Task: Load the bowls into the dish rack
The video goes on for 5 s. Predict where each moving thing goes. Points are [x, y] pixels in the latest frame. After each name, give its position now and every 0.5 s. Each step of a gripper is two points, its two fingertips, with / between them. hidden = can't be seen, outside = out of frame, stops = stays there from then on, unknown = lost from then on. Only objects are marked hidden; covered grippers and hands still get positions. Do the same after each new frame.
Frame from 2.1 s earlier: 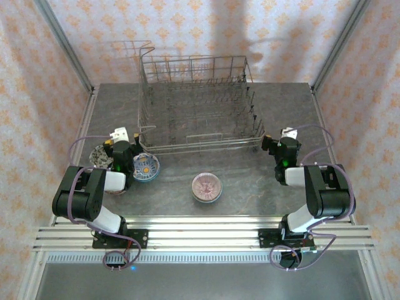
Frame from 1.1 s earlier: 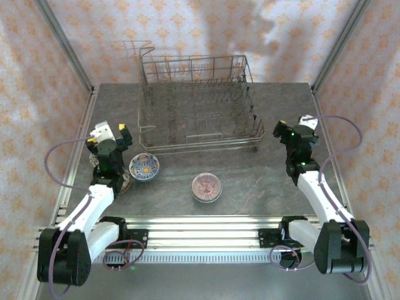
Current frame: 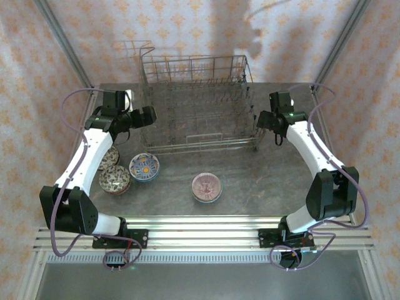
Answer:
wire dish rack: [199, 105] [199, 105] [200, 105] [204, 107] [208, 108] [213, 109] [222, 110] [229, 111] [236, 112] [243, 113] [248, 114]
robot's left gripper: [130, 120]/[152, 115] [141, 124]/[162, 120] [139, 123]/[161, 119] [134, 119]/[157, 115] [132, 119]/[155, 116] [141, 123]/[162, 119] [148, 122]/[169, 117] [158, 116]/[178, 112] [175, 115]/[194, 113] [187, 119]/[205, 117] [185, 114]/[204, 113]
robot's right gripper: [265, 122]/[286, 128] [278, 124]/[297, 130] [277, 121]/[297, 127] [261, 122]/[281, 125] [265, 123]/[283, 127] [278, 123]/[295, 129] [286, 121]/[303, 127] [295, 121]/[311, 128] [305, 123]/[322, 131] [314, 124]/[334, 133] [317, 122]/[339, 136]

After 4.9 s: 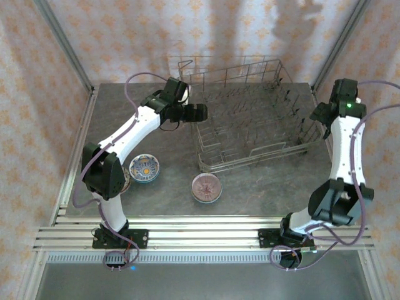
robot's left gripper: [184, 116]/[204, 114] [187, 117]/[206, 115] [194, 120]/[213, 118] [203, 126]/[222, 124] [193, 114]/[214, 113] [180, 94]/[200, 92] [187, 87]/[205, 86] [192, 98]/[206, 95] [197, 107]/[210, 105] [196, 113]/[212, 110] [190, 96]/[208, 93]
robot's right gripper: [321, 118]/[344, 131] [296, 143]/[316, 157] [294, 133]/[313, 148] [303, 125]/[322, 140] [307, 128]/[327, 142] [297, 136]/[317, 150] [294, 135]/[314, 150] [294, 132]/[314, 146] [294, 123]/[313, 138] [299, 123]/[318, 138] [296, 134]/[315, 149]

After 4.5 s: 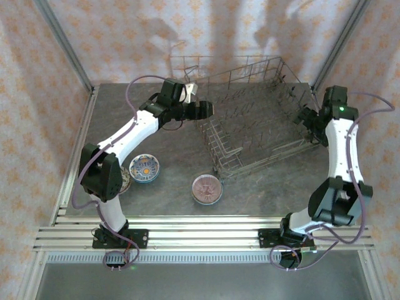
robot's left gripper: [196, 112]/[212, 110] [191, 96]/[208, 93] [195, 101]/[211, 98] [200, 102]/[211, 99] [199, 109]/[211, 105] [201, 117]/[213, 113] [200, 120]/[218, 117] [175, 120]/[194, 118] [177, 162]/[191, 164] [186, 178]/[198, 181] [190, 182]/[199, 184]
robot's right gripper: [299, 123]/[318, 138] [296, 134]/[315, 149] [293, 132]/[311, 148] [292, 131]/[309, 146] [295, 126]/[313, 142] [298, 126]/[317, 141] [305, 121]/[325, 135] [311, 122]/[333, 135] [292, 122]/[310, 130] [291, 130]/[305, 137] [293, 133]/[306, 139]

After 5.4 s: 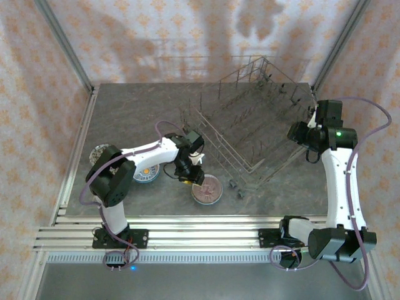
pink patterned bowl: [207, 189] [204, 185] [187, 171] stops
blue-rimmed stacked bowls: [208, 191] [205, 187] [187, 174] stops
robot's left gripper: [192, 184]/[200, 185] [191, 182]/[195, 183] [172, 170]/[176, 170] [169, 171]/[177, 171] [169, 172]/[176, 172] [170, 171]/[174, 171] [171, 171]/[174, 171] [172, 170]/[173, 170] [172, 169]/[172, 169] [170, 169]/[173, 169] [169, 171]/[176, 171]

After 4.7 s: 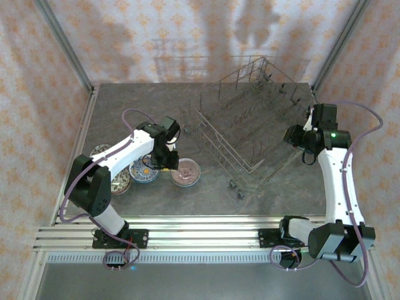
robot's left gripper: [169, 169]/[174, 169] [169, 171]/[176, 172] [172, 172]/[174, 172] [173, 170]/[173, 170] [174, 167]/[174, 167] [173, 166]/[173, 166] [174, 165]/[174, 165] [175, 165]/[175, 165] [174, 165]/[174, 165] [174, 162]/[174, 162] [174, 166]/[174, 166]
robot's right gripper: [289, 137]/[300, 142] [289, 137]/[300, 142] [289, 136]/[300, 141] [288, 136]/[299, 141] [285, 137]/[294, 141] [272, 133]/[282, 136] [262, 134]/[272, 136] [260, 136]/[270, 137] [246, 142]/[255, 141] [219, 150]/[228, 146] [198, 160]/[206, 155]

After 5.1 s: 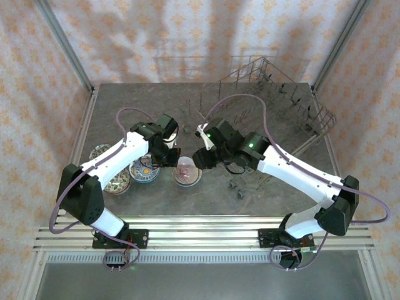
robot's left gripper: [174, 166]/[174, 166] [174, 167]/[174, 167] [174, 168]/[174, 168] [173, 169]/[174, 169] [173, 170]/[173, 170] [172, 169]/[174, 169] [170, 171]/[179, 170] [171, 173]/[180, 172] [173, 173]/[182, 172] [176, 174]/[179, 173] [178, 173]/[178, 173]
robot's right gripper: [196, 160]/[204, 155] [195, 164]/[203, 160] [193, 172]/[201, 168] [182, 183]/[188, 176] [181, 184]/[186, 176] [189, 177]/[195, 169] [190, 175]/[196, 168] [191, 175]/[197, 168] [192, 176]/[198, 168] [193, 174]/[199, 167] [195, 171]/[202, 165]

